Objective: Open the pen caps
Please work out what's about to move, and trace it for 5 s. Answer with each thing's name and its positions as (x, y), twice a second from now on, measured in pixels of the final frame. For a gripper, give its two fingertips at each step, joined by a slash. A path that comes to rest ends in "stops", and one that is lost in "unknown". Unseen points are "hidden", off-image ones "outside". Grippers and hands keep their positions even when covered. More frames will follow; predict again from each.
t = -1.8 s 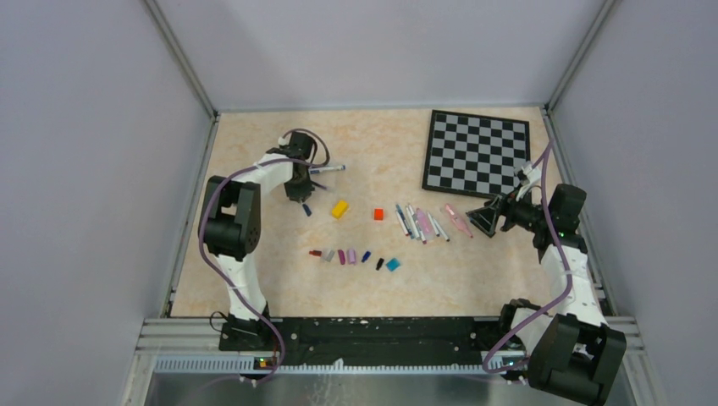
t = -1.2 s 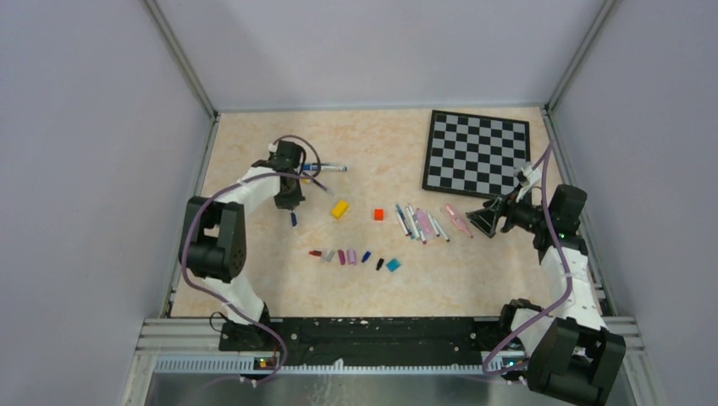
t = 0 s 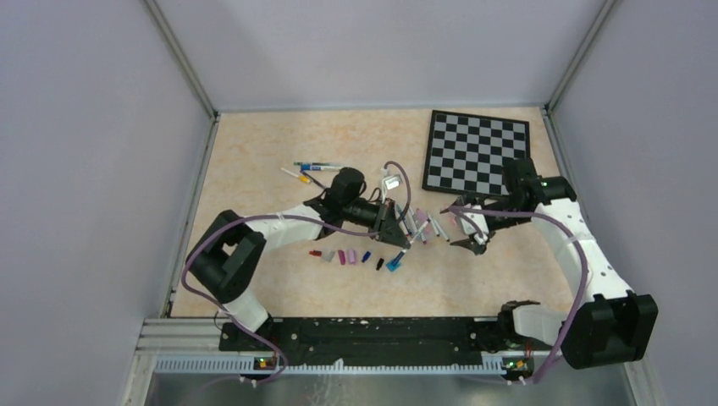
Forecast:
white pen with dark blue tip: (414, 238) (427, 256) (431, 258) (433, 264) (435, 265) (432, 253) (429, 244) (429, 243) (429, 243) (440, 235) (452, 226)
dark blue pen cap: (397, 259) (411, 271) (412, 271) (414, 278) (414, 270) (411, 246) (410, 233) (409, 232) (411, 232) (394, 219) (376, 205)
robot's left gripper: (410, 245)/(410, 245) (425, 260)/(425, 260) (428, 261)/(428, 261) (428, 262)/(430, 262) (412, 226)/(420, 236) (375, 222)/(387, 228) (396, 227)/(402, 231) (409, 228)/(414, 231) (417, 229)/(419, 230) (396, 199)/(396, 199) (367, 174)/(368, 174)
robot's right gripper: (449, 242)/(440, 215) (440, 253)/(430, 238) (437, 258)/(432, 254) (434, 260)/(432, 258) (438, 269)/(438, 267) (434, 257)/(434, 255) (430, 248)/(430, 246) (429, 249)/(429, 248) (429, 249)/(429, 248) (429, 250)/(430, 248) (443, 242)/(444, 240)

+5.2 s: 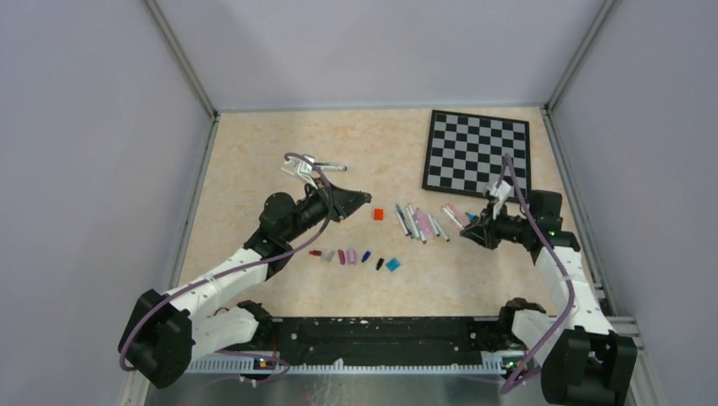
white pen with dark blue tip: (458, 222) (473, 221) (488, 219) (492, 221) (492, 225) stops
dark blue pen cap: (368, 199) (367, 212) (366, 226) (366, 229) (367, 231) (368, 233) (392, 245) hidden hidden (409, 266) (409, 266)
robot's left gripper: (369, 194)/(369, 194) (370, 216)/(370, 216) (367, 224)/(367, 224) (367, 225)/(367, 225) (367, 225)/(367, 225) (369, 230)/(369, 230) (392, 242)/(392, 242) (415, 264)/(416, 264) (414, 266)/(414, 266) (406, 261)/(413, 264) (402, 239)/(416, 244)
robot's right gripper: (461, 231)/(462, 229) (493, 224)/(494, 224) (497, 229)/(499, 228) (497, 229)/(498, 229) (495, 232)/(499, 230) (494, 230)/(502, 227) (495, 218)/(503, 214) (482, 217)/(489, 212) stops

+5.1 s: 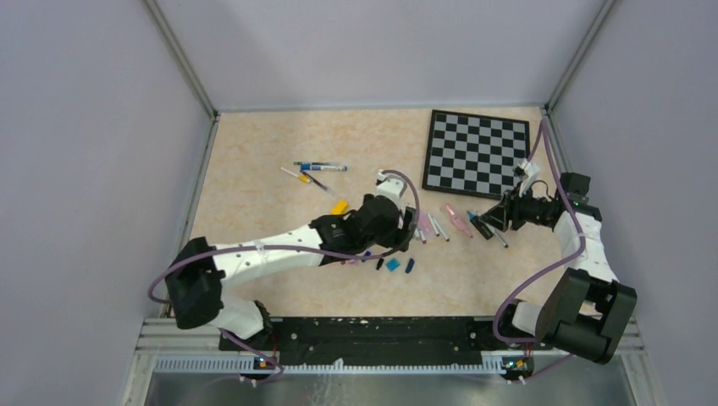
white pen with yellow tip: (293, 174) hidden hidden (293, 174) (293, 174) (291, 177) (280, 190) (276, 198) (291, 201) (331, 206) (388, 219)
yellow pen cap: (304, 179) hidden (304, 179) (304, 179) (304, 180) (300, 184) (284, 198) (279, 208) (294, 212) (331, 221) (383, 237)
robot's left gripper: (385, 225)/(411, 234) (313, 192)/(342, 188) (294, 183)/(319, 168) (286, 182)/(295, 175) (286, 177)/(295, 171) (286, 184)/(291, 180) (277, 189)/(277, 189) (275, 198)/(275, 198) (284, 209)/(284, 209) (333, 202)/(333, 202) (391, 220)/(391, 220)
robot's right gripper: (480, 217)/(488, 212) (480, 217)/(487, 212) (480, 216)/(487, 211) (480, 216)/(487, 211) (480, 216)/(487, 211) (480, 216)/(487, 211) (480, 216)/(488, 210) (481, 216)/(488, 210) (478, 218)/(485, 212) (458, 243)/(458, 226) (440, 217)/(440, 203)

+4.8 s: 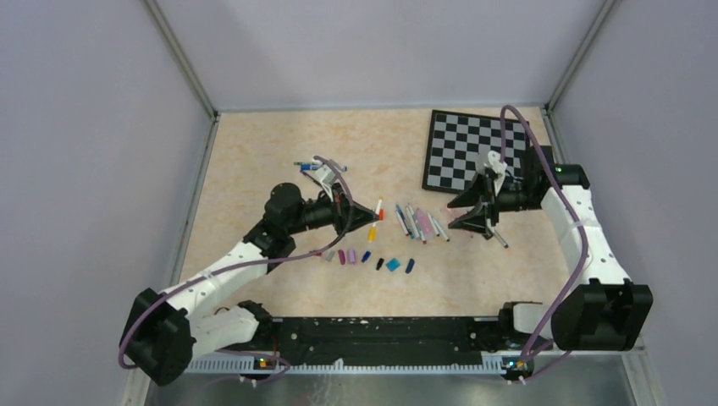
white pen with yellow tip: (377, 215) (404, 223) (416, 225) (423, 226) (425, 227) (426, 228) (427, 227) (430, 219) (445, 172) (471, 164) (506, 215)
yellow pen cap: (372, 234) (399, 240) (411, 241) (418, 242) (420, 245) (421, 246) (422, 246) (421, 248) (412, 266) (410, 273) (418, 266)
robot's left gripper: (378, 215)/(378, 215) (411, 222)/(411, 222) (423, 225)/(423, 225) (426, 224)/(427, 224) (403, 227)/(416, 247) (424, 249)/(429, 259) (428, 251)/(428, 251) (428, 251)/(428, 251) (425, 254)/(425, 254) (408, 274)/(408, 274) (426, 273)/(426, 273)
robot's right gripper: (448, 225)/(447, 208) (429, 216)/(430, 209) (422, 214)/(422, 208) (420, 213)/(420, 212) (422, 216)/(422, 216) (423, 216)/(423, 216) (424, 220)/(423, 215) (422, 227)/(421, 222) (437, 145)/(437, 144) (463, 158)/(463, 158) (506, 215)/(507, 215)

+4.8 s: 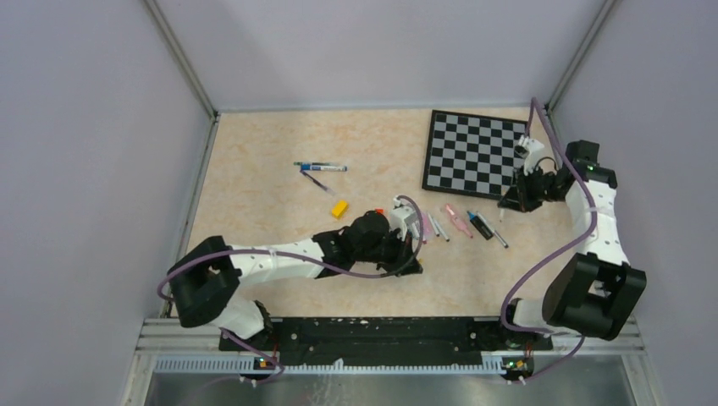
white pen with yellow tip: (503, 210) (512, 224) (504, 228) stops
robot's left gripper: (421, 269)/(421, 269) (429, 273)/(429, 273) (426, 276)/(426, 276) (421, 276)/(423, 278) (420, 269)/(427, 273) (420, 265)/(430, 271) (384, 225)/(410, 235) (336, 197)/(363, 193) (316, 196)/(343, 186) (311, 190)/(326, 183) (316, 186)/(318, 185)
robot's right gripper: (499, 203)/(499, 203) (511, 225)/(512, 224) (502, 227)/(505, 226) (497, 217)/(502, 214) (482, 211)/(487, 207) (472, 218)/(477, 214) stops

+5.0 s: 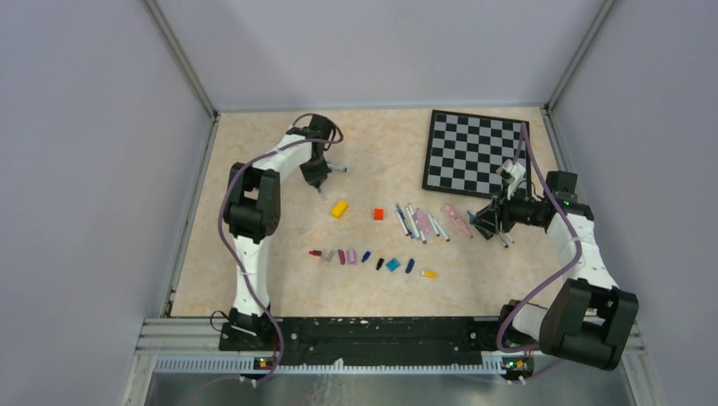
thin purple pen: (315, 183) (306, 186) (318, 173) (370, 200) (409, 228) (424, 242) (426, 247) (428, 253) (428, 247) (417, 238) (418, 238)
robot's left gripper: (316, 186)/(317, 185) (307, 190)/(307, 190) (320, 181)/(320, 181) (369, 208)/(369, 208) (407, 232)/(407, 232) (424, 246)/(424, 246) (425, 246)/(426, 247) (401, 220)/(411, 232) (386, 218)/(389, 224) (397, 223)/(402, 230) (409, 227)/(409, 228)
robot's right gripper: (471, 220)/(476, 215) (471, 219)/(476, 214) (467, 225)/(471, 218) (453, 248)/(452, 230) (444, 240)/(436, 218) (433, 246)/(423, 231) (431, 240)/(430, 239) (431, 254)/(430, 253) (426, 254)/(426, 253) (419, 247)/(419, 246) (419, 247)/(419, 246)

